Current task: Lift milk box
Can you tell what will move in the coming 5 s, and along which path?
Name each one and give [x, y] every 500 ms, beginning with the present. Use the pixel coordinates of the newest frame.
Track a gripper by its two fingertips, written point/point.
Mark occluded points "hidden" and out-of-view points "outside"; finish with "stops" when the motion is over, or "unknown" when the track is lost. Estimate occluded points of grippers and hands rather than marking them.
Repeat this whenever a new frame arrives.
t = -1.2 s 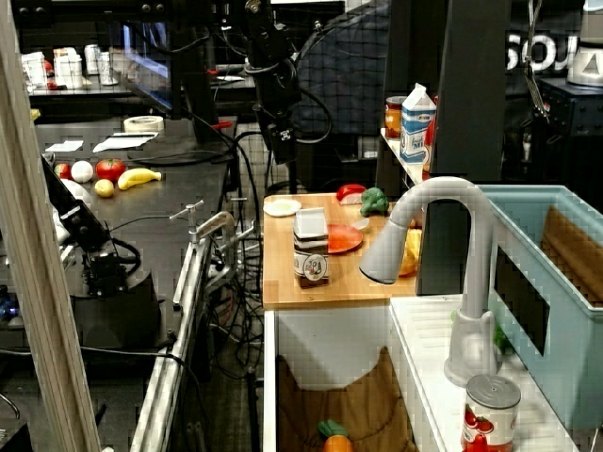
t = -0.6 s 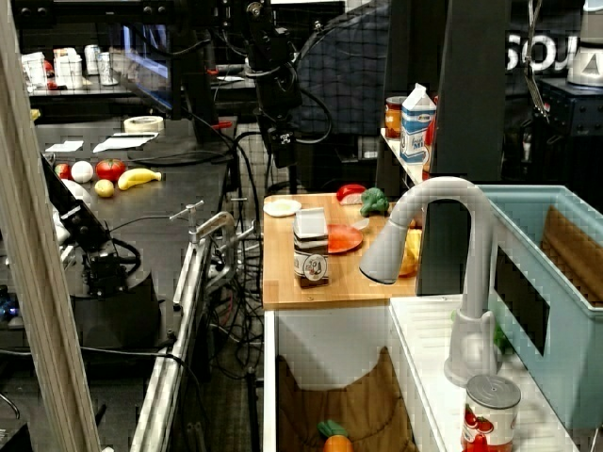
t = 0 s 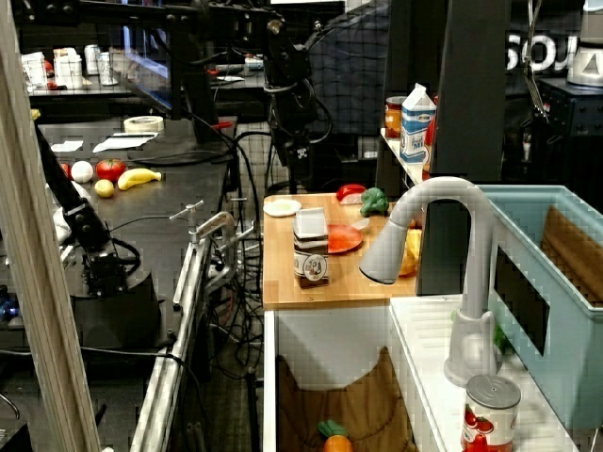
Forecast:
brown and white milk carton: [311, 248] [311, 248] [311, 248] [311, 249] [311, 250] [310, 250] [309, 250] [307, 248] [308, 239] [309, 224] [311, 206]
black robot gripper: [301, 178]/[293, 164] [314, 204]/[306, 188] [324, 227]/[316, 210] [323, 237]/[316, 219] [320, 243]/[314, 226] [318, 246]/[312, 228] [316, 247]/[312, 231] [314, 244]/[311, 233] [314, 234]/[311, 224] [315, 218]/[313, 208] [317, 198]/[314, 188]

